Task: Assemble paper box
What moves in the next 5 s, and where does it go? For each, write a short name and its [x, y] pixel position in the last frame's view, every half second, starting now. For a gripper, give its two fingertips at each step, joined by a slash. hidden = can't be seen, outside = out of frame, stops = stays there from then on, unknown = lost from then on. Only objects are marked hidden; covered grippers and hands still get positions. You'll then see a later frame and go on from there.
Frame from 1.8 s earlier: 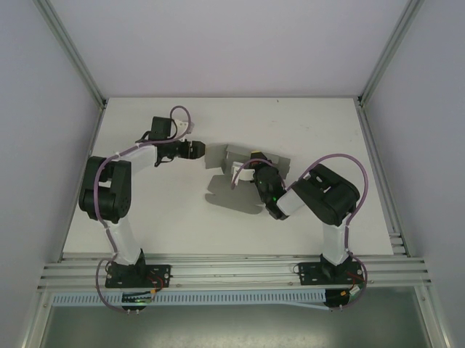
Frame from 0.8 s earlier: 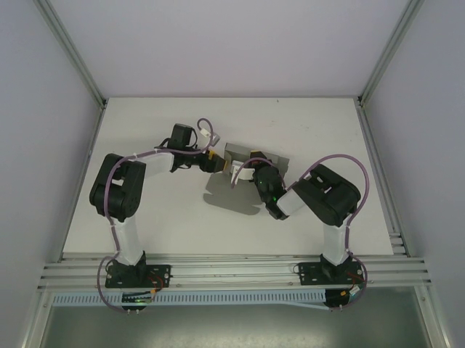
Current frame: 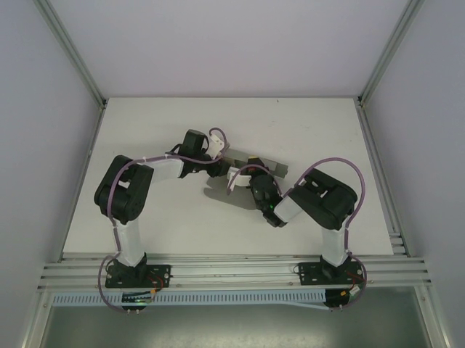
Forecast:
grey cardboard box: [244, 178] [248, 176] [250, 173] [251, 171] [248, 175] [244, 180] [243, 179] [244, 175] [244, 171] [245, 170] [250, 169]
robot's left gripper: [224, 159]/[231, 164] [228, 156]/[232, 160] [231, 153]/[234, 155] [232, 150]/[235, 151] [223, 155]/[236, 164] [194, 148]/[213, 156] [187, 137]/[203, 139] [221, 150]/[229, 155] [224, 154]/[229, 158] [228, 152]/[232, 155] [234, 149]/[234, 149]
robot's right gripper: [251, 156]/[251, 156] [254, 155]/[254, 155] [256, 150]/[257, 150] [257, 148]/[257, 148] [256, 152]/[257, 151] [253, 154]/[254, 154] [255, 142]/[255, 141] [253, 141]/[253, 140] [249, 145]/[249, 145] [252, 147]/[252, 147] [257, 148]/[257, 147]

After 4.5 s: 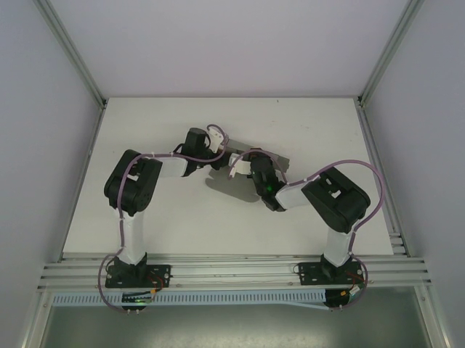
grey cardboard box: [246, 170] [251, 169] [251, 169] [250, 169] [251, 167] [246, 170] [240, 162] [241, 163] [241, 162] [244, 159] [249, 156]
robot's left gripper: [228, 152]/[232, 154] [234, 149]/[234, 149] [231, 150]/[232, 150] [231, 150]/[233, 150] [232, 150]/[233, 150] [226, 155]/[226, 155] [219, 149]/[220, 149] [222, 150]/[223, 150] [224, 152]/[224, 152] [226, 147]/[227, 147] [234, 145]/[234, 145]
robot's right gripper: [252, 147]/[253, 147] [257, 148]/[257, 147] [255, 147]/[255, 147] [255, 148]/[255, 148] [256, 147]/[256, 147] [251, 148]/[252, 146] [259, 146]/[276, 131] [269, 133]/[291, 123] [258, 135]/[278, 127] [255, 133]/[275, 128] [274, 137]/[298, 135]

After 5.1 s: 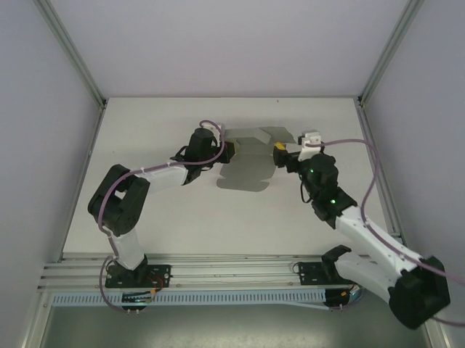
grey cardboard box: [250, 155] [250, 156] [247, 155] [246, 154] [247, 154] [246, 154] [246, 154] [244, 156] [245, 153] [248, 148] [251, 143]
robot's right gripper: [280, 140]/[306, 138] [295, 150]/[320, 152] [270, 141]/[295, 137] [263, 135]/[290, 132] [283, 133]/[310, 130] [293, 125]/[320, 122] [296, 128]/[318, 125] [260, 146]/[277, 138] [257, 142]/[270, 135] [253, 135]/[262, 128] [261, 124]/[262, 123]

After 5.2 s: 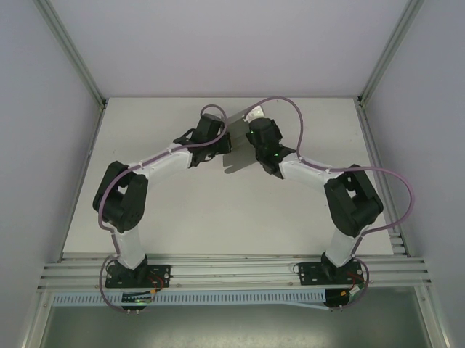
grey cardboard box: [251, 140] [251, 138] [253, 138] [255, 139] [257, 139] [257, 143] [253, 154] [252, 156] [253, 157] [252, 156] [250, 155]
robot's left gripper: [227, 140]/[228, 140] [227, 138]/[227, 138] [232, 142]/[233, 142] [236, 143]/[237, 143] [235, 135]/[236, 135] [236, 141]/[237, 141] [234, 148]/[235, 148] stops
robot's right gripper: [264, 118]/[266, 118] [267, 119]/[268, 119] [261, 125]/[270, 121] [274, 122]/[275, 122] [275, 111]/[276, 111] [272, 118]/[274, 117] [256, 132]/[276, 123] [285, 127]/[307, 120] [296, 131]/[311, 124] [271, 144]/[280, 134] [259, 137]/[269, 130]

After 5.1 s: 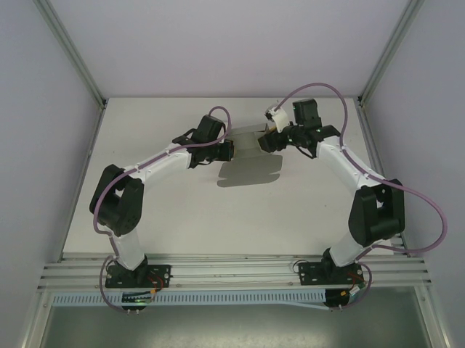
grey cardboard box: [250, 154] [250, 151] [250, 148] [256, 148] [260, 147] [262, 144] [264, 140] [255, 149] [252, 152] stops
robot's left gripper: [232, 149]/[232, 149] [231, 150]/[232, 150] [229, 144]/[229, 144] [229, 144]/[230, 143] [234, 147]/[234, 147] [237, 141]/[238, 141] [239, 140]/[240, 140] [234, 147]/[234, 147] [229, 148]/[230, 148] stops
robot's right gripper: [258, 136]/[269, 129] [262, 132]/[266, 130] [264, 122]/[265, 122] [263, 122]/[265, 121] [272, 127]/[274, 127] [278, 119]/[280, 119] [280, 115]/[281, 115] [271, 127]/[289, 123] [260, 132]/[283, 123] [276, 134]/[294, 127] [265, 134]/[276, 128]

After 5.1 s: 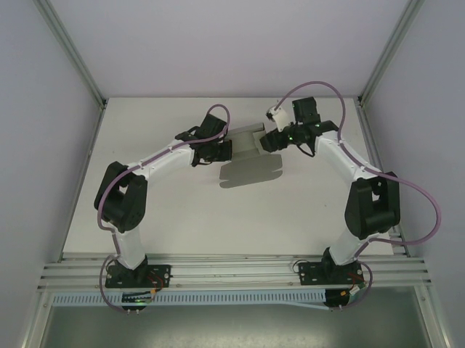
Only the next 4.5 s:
grey cardboard box: [249, 154] [252, 151] [256, 147] [263, 142] [264, 140] [263, 141] [264, 140] [267, 138] [263, 143] [259, 148]
robot's left gripper: [229, 151]/[229, 151] [230, 150]/[231, 150] [231, 150]/[232, 150] [235, 144]/[236, 144] [235, 140]/[235, 140] [239, 142]/[239, 142] [240, 142]/[240, 142] [237, 140]/[238, 140] [236, 144]/[237, 144] [234, 146]/[234, 146]
robot's right gripper: [261, 137]/[271, 131] [262, 134]/[271, 129] [267, 126]/[268, 126] [273, 116]/[274, 116] [272, 111]/[273, 111] [279, 120]/[280, 120] [279, 117]/[280, 117] [276, 113]/[277, 112] [274, 121]/[285, 116] [265, 129]/[290, 118]

